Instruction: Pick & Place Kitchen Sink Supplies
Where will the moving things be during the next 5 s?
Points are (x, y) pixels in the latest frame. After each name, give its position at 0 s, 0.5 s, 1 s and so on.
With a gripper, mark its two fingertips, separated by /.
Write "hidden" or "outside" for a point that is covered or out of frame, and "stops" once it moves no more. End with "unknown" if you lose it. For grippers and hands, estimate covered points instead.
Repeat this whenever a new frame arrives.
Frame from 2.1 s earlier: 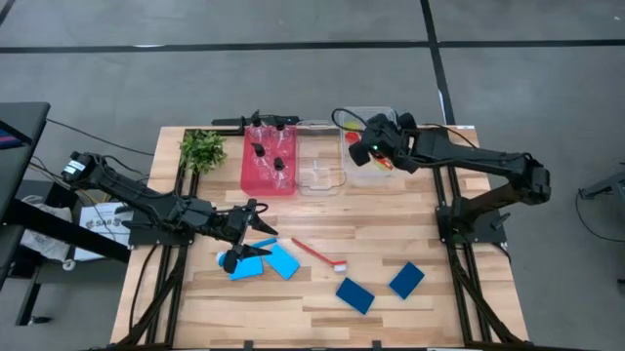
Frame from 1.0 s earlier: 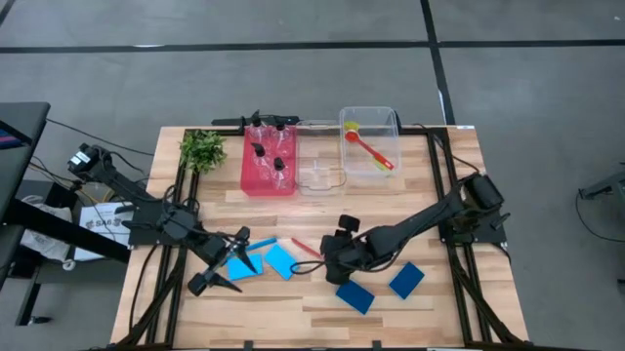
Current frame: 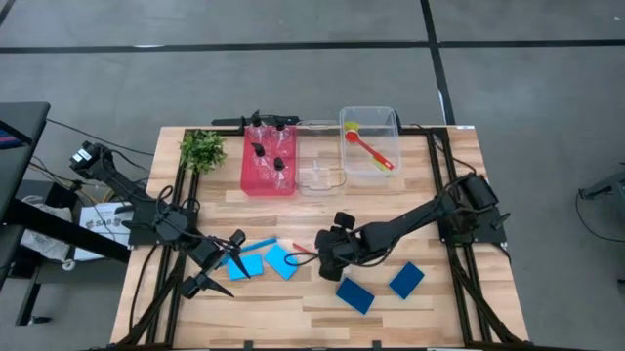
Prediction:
red dish brush: (323, 258) (323, 259) (322, 259) (327, 246) (358, 185) (367, 141) (363, 141) (361, 155) stops
left gripper: (250, 278)/(234, 297) (254, 268)/(242, 287) (266, 235)/(263, 255) (265, 234)/(263, 254) (263, 224)/(264, 244) (263, 220)/(265, 240) (263, 220)/(265, 240) (263, 220)/(265, 240) (264, 226)/(264, 246) (259, 225)/(260, 243) (253, 236)/(251, 253)
right gripper: (332, 253)/(328, 269) (330, 256)/(327, 269) (330, 260)/(328, 266) (335, 247)/(334, 251) (364, 187)/(361, 191) (372, 146)/(368, 149) (367, 145)/(363, 149) (370, 149)/(358, 160) (372, 166)/(362, 178) (356, 205)/(352, 213) (354, 235)/(351, 246)

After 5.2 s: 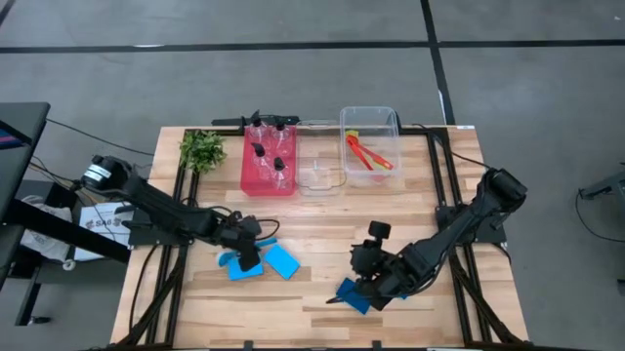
blue dish brush: (244, 251) (244, 251) (246, 249) (258, 238) (274, 226) (282, 231) (288, 235) (290, 236) stops
left gripper: (250, 241)/(248, 257) (250, 242)/(249, 256) (252, 242)/(253, 249) (269, 229)/(271, 233) (284, 219)/(285, 222) (291, 225)/(292, 228) (296, 228)/(296, 231) (297, 228)/(297, 231) (297, 228)/(297, 231) (297, 226)/(297, 230) (298, 223)/(297, 230)
right gripper: (353, 247)/(351, 259) (350, 247)/(348, 259) (348, 248)/(347, 258) (338, 253)/(337, 260) (315, 263)/(313, 269) (304, 240)/(303, 250) (298, 225)/(296, 236) (298, 220)/(295, 231) (296, 217)/(295, 226) (295, 220)/(294, 224) (298, 222)/(297, 226)

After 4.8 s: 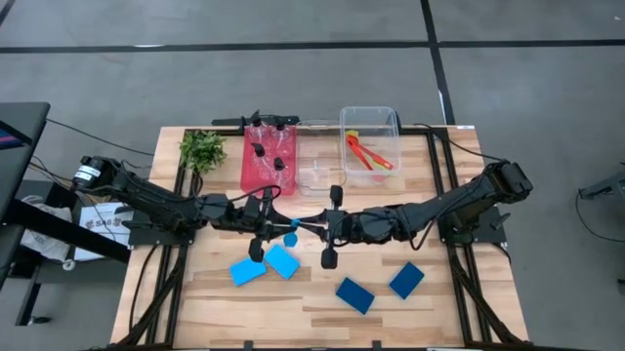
blue dish brush: (291, 234) (300, 238) (308, 241) (332, 212) (361, 162) (370, 137) (369, 130) (374, 130) stops
right gripper: (295, 220)/(294, 224) (302, 226)/(301, 230) (310, 231)/(309, 235) (339, 200)/(337, 204) (368, 149)/(365, 152) (371, 124)/(367, 127) (368, 116)/(362, 121) (375, 116)/(363, 126) (381, 115)/(369, 126) (375, 163)/(368, 170) (364, 227)/(360, 234)

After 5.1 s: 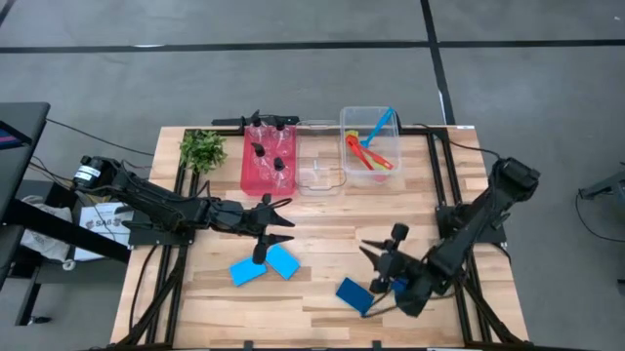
left gripper: (296, 225)/(295, 238) (291, 239)/(289, 251) stops
right gripper: (361, 241)/(358, 248) (361, 259)/(359, 267) (383, 262)/(382, 276) (395, 265)/(398, 282) (397, 267)/(403, 285) (396, 268)/(404, 286) (395, 267)/(404, 285) (394, 265)/(404, 284) (393, 265)/(402, 282) (392, 266)/(399, 281) (392, 266)/(395, 279)

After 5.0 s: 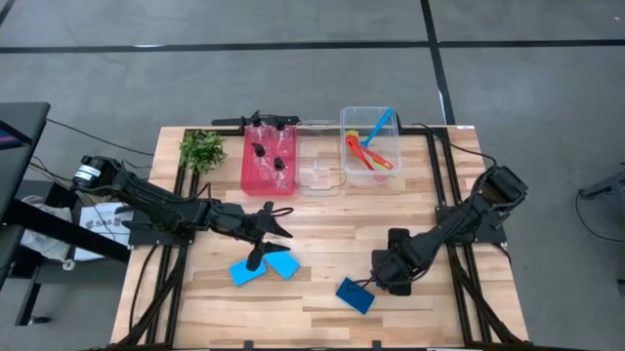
dark blue sponge: hidden hidden (384, 272) (369, 270) (343, 251) (316, 206) (322, 164) (321, 144) (314, 139) (308, 145) hidden
right gripper: (392, 266)/(395, 279) (391, 267)/(394, 278) (386, 266)/(388, 276) (370, 263)/(372, 273) (347, 244)/(349, 253) (324, 201)/(326, 208) (329, 161)/(328, 168) (326, 141)/(325, 148) (318, 135)/(316, 143) (311, 141)/(311, 150) (318, 147)/(318, 157)

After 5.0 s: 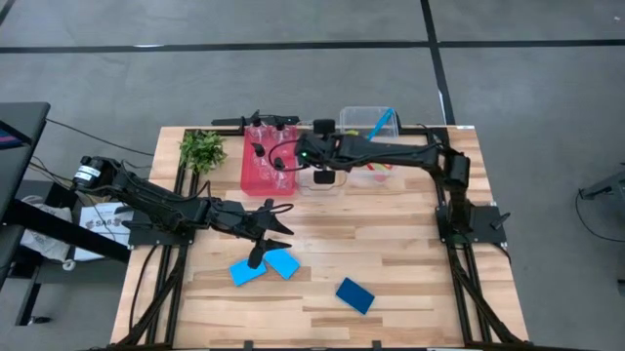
right gripper: (318, 147)/(318, 157) (320, 145)/(320, 161) (321, 145)/(321, 164) (321, 159)/(322, 177) (339, 169)/(339, 187) (358, 194)/(361, 212) (373, 236)/(378, 255) (370, 270)/(376, 289) (362, 284)/(367, 303) (358, 286)/(361, 305) (357, 288)/(359, 306)

